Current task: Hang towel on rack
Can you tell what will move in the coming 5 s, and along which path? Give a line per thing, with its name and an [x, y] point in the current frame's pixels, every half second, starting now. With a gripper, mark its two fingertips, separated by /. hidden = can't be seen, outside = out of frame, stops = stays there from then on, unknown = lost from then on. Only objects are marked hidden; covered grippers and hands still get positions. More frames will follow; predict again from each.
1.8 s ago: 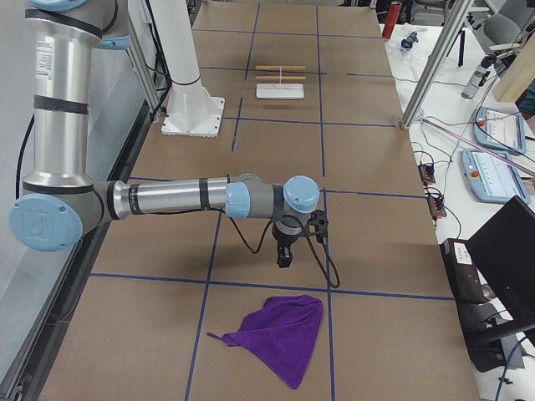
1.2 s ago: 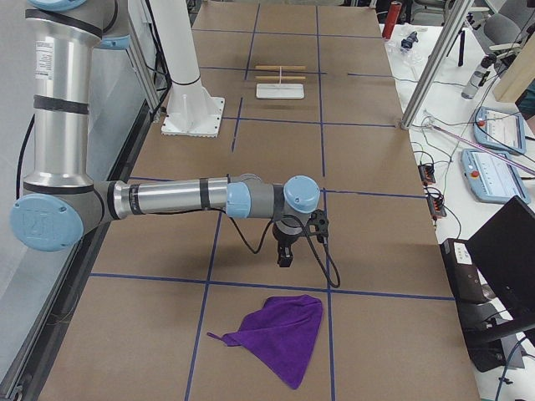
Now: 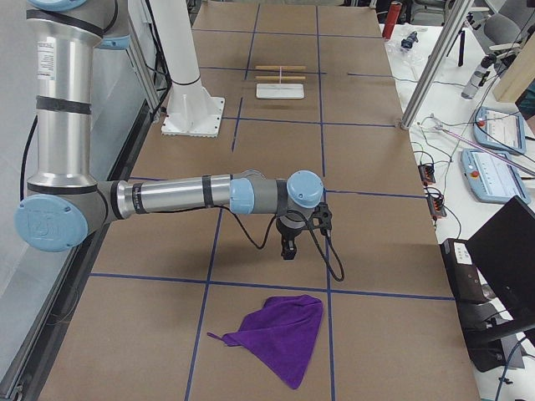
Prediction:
purple towel: [283, 333] [283, 333] [283, 333] [283, 333] [283, 333] [283, 333] [286, 324] [289, 273] [290, 201] [291, 128] [290, 94]
robot's left gripper: outside outside outside outside outside outside outside outside outside outside [312, 11]/[318, 8]
robot's right gripper: [281, 227]/[284, 254] [278, 227]/[281, 255] [279, 245]/[281, 272] [290, 275]/[294, 302] [290, 285]/[293, 310] [288, 294]/[290, 309] [292, 295]/[292, 295] [301, 245]/[301, 246] [305, 152]/[305, 153] [300, 88]/[300, 88] [290, 68]/[290, 69]

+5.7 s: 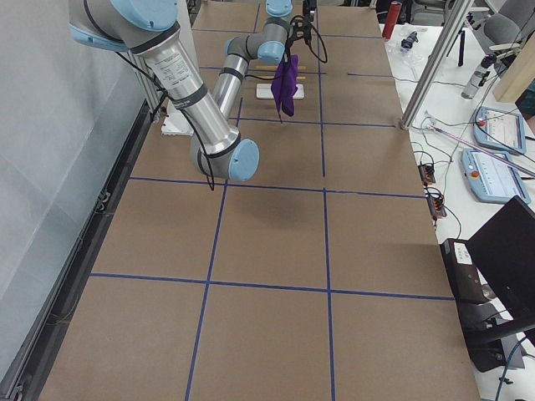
purple towel: [285, 84] [283, 78] [281, 77] [282, 79] [283, 81] [285, 84] [284, 84] [284, 81] [288, 71] [291, 61] [289, 73]
robot's left gripper: [305, 27]/[310, 24] [295, 44]/[304, 41] [291, 52]/[301, 50] [284, 58]/[293, 56] [287, 59]/[288, 59] [288, 59]/[289, 59] [288, 58]/[289, 58] [286, 53]/[286, 53] [293, 42]/[294, 42] [294, 40]/[294, 40] [289, 41]/[294, 41]
robot's right gripper: [285, 60]/[285, 60] [283, 55]/[283, 56] [282, 55]/[282, 55] [281, 55]/[281, 56] [281, 56]/[281, 57] [281, 56]/[281, 58] [274, 56]/[277, 71] [279, 76]/[281, 97] [298, 122]/[298, 142] [300, 134]/[300, 154] [302, 140]/[301, 160]

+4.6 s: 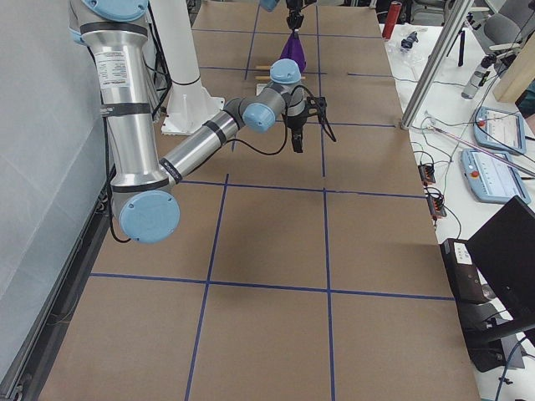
purple towel: [292, 60] [288, 75] [287, 80] stops
robot's left gripper: [293, 41]/[294, 40] [288, 40]/[293, 41] [295, 28]/[296, 30] [304, 6]/[300, 11] outside/[299, 0] outside outside outside stops
robot's right gripper: [300, 135]/[300, 155] [303, 141]/[302, 161] [301, 174]/[301, 196] [292, 236]/[296, 264] [284, 265]/[289, 294] [291, 259]/[297, 288] [290, 259]/[296, 289] [291, 257]/[297, 286] [291, 254]/[298, 283] [291, 255]/[299, 283] [291, 259]/[297, 288]

